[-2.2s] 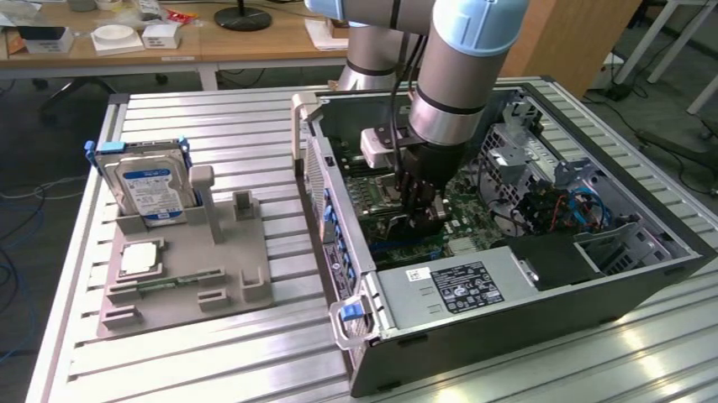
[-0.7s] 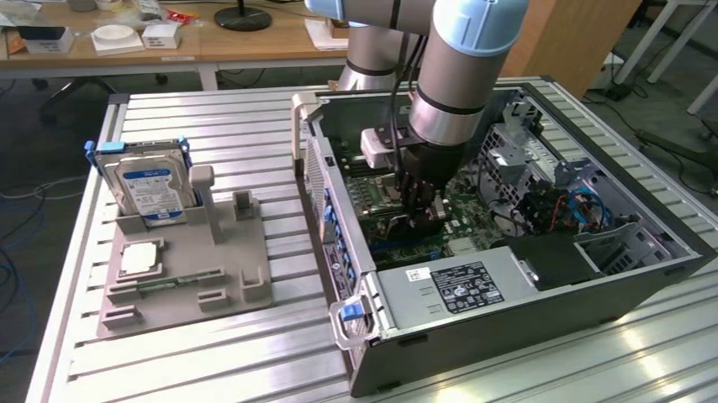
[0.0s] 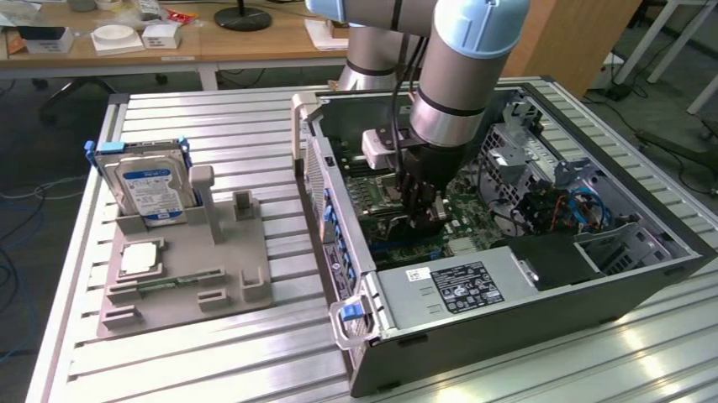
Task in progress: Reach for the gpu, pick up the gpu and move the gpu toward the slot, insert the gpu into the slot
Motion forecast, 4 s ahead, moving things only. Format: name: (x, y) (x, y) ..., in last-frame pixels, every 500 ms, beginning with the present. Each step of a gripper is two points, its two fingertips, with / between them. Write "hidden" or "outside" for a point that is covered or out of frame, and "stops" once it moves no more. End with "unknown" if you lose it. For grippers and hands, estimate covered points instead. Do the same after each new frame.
gripper: (406, 222)/(410, 230) (406, 222)/(410, 230) (404, 222)/(408, 231) (403, 224)/(407, 233) (403, 225)/(407, 233) (402, 223)/(406, 232) (404, 215)/(409, 227) (406, 207)/(412, 219) (408, 208)/(411, 216)

